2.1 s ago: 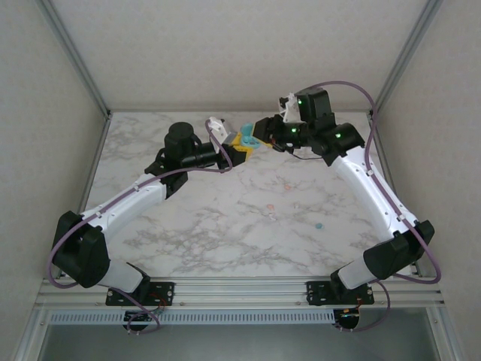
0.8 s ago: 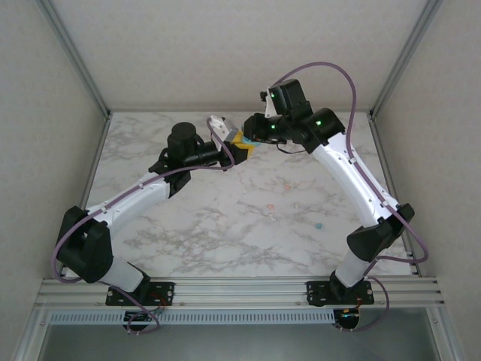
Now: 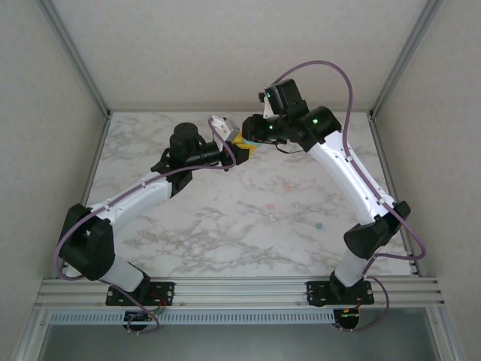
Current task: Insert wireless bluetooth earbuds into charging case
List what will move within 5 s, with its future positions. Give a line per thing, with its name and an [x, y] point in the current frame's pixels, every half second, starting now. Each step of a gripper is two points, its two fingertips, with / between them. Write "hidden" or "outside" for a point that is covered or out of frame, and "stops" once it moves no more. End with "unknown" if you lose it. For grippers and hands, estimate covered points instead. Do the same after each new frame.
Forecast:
robot's left gripper: [251, 138]/[255, 145] [251, 138]/[255, 145] [251, 136]/[255, 143] [251, 133]/[255, 140] stops

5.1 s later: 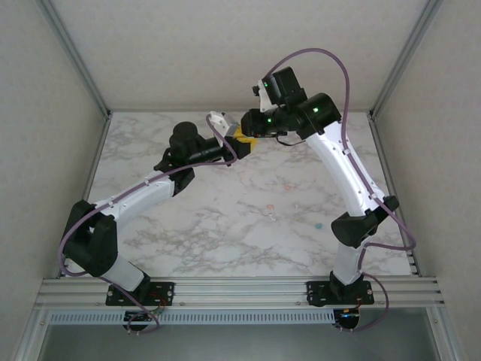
robot's left gripper: [252, 130]/[256, 138] [252, 129]/[256, 137] [252, 129]/[256, 137] [252, 130]/[257, 138] [252, 131]/[255, 139] [252, 129]/[255, 137] [249, 126]/[253, 134] [243, 129]/[248, 137] stops
robot's right gripper: [245, 127]/[254, 127] [244, 125]/[253, 124] [245, 125]/[254, 124] [245, 126]/[251, 125] [243, 131]/[249, 127] [242, 127]/[253, 122] [246, 127]/[257, 122] [326, 163]/[338, 167] [316, 205]/[326, 211] [313, 215]/[323, 221] [313, 217]/[322, 223]

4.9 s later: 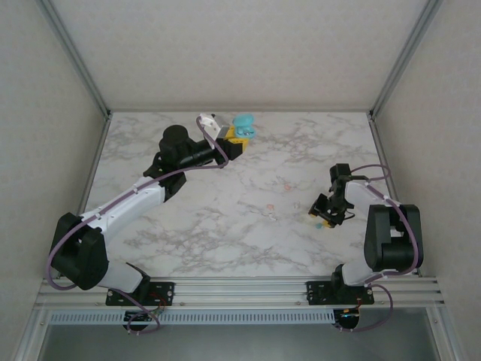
blue earbud: [319, 226] [320, 230] [321, 235] [320, 235] hidden hidden [319, 235] stops
robot's right gripper: [313, 217]/[322, 223] [311, 222]/[319, 228] [315, 227]/[325, 233] [314, 230]/[326, 239] [306, 227]/[317, 236] [308, 215]/[319, 223] [310, 214]/[321, 222] [311, 220]/[322, 227] [312, 221]/[323, 228] [312, 221]/[322, 228] [311, 225]/[321, 232]

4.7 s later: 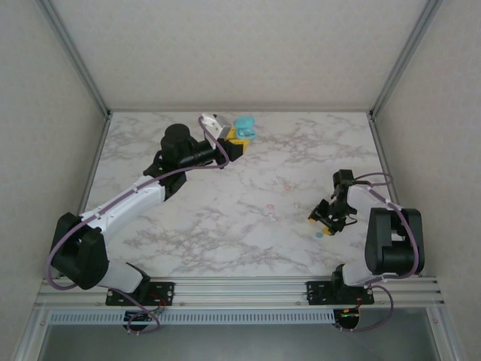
blue charging case: [245, 128] [245, 128] [245, 128] [245, 128] [245, 128] [245, 128] [245, 128] [245, 129] [245, 129] [251, 130] [254, 133]
blue earbud: [319, 235] [318, 236] [317, 238] [315, 238] [315, 238] [315, 238] [314, 238] hidden hidden [286, 143] [273, 139]
robot's left gripper: [243, 132]/[248, 140] [243, 132]/[248, 140] [243, 132]/[248, 140] [243, 132]/[248, 140] [243, 133]/[248, 140] [243, 133]/[248, 140] [243, 133]/[248, 141] [243, 134]/[248, 141] [243, 134]/[248, 141] [249, 135]/[253, 142] [254, 138]/[258, 146]
robot's right gripper: [312, 223]/[322, 230] [310, 226]/[321, 233] [309, 236]/[319, 244] [311, 237]/[319, 242] [311, 236]/[317, 240] [311, 234]/[319, 238] [311, 235]/[318, 238] [312, 235]/[316, 238] [308, 206]/[311, 208] [288, 139]/[289, 140] [265, 130]/[266, 131]

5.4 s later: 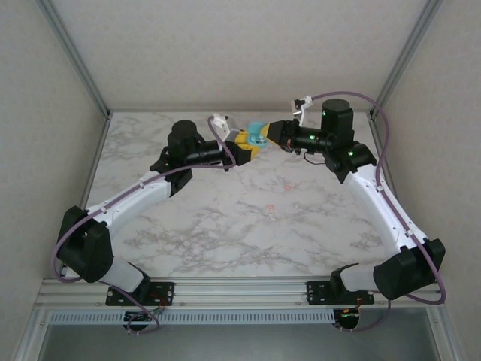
blue charging case: [257, 135] [257, 135] [257, 135] [257, 135] [258, 134] [257, 135] [258, 135] [258, 138] [256, 141] [256, 151] [256, 162]
robot's left gripper: [256, 138]/[259, 147] [256, 139]/[259, 148] [256, 139]/[259, 148] [256, 139]/[259, 148] [256, 138]/[259, 146] [256, 138]/[259, 147] [256, 139]/[259, 148] [256, 142]/[259, 150] [255, 139]/[259, 147] [255, 148]/[260, 154] [252, 165]/[258, 168]
robot's right gripper: [261, 132]/[263, 133] [263, 134]/[265, 136] [262, 134]/[265, 136] [263, 133]/[269, 136] [264, 133]/[267, 135] [262, 132]/[267, 135] [271, 127]/[280, 131] [259, 117]/[269, 123] [261, 134]/[271, 140] [292, 150]/[303, 158] [289, 165]/[300, 173]

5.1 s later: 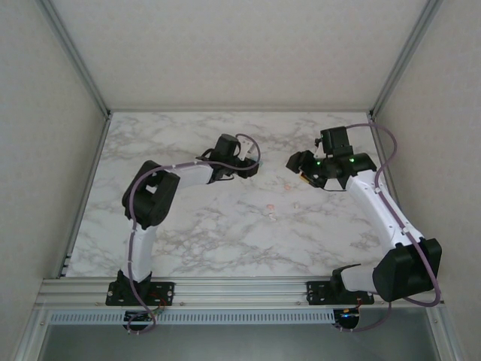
robot's left gripper: [254, 162]/[259, 165] [259, 157]/[265, 160] [259, 165]/[265, 168] [251, 169]/[260, 174] [229, 161]/[242, 167] [150, 160]/[166, 155] [138, 178]/[155, 168] [138, 179]/[153, 168] [137, 181]/[153, 171] [140, 180]/[157, 171] [141, 182]/[157, 174]

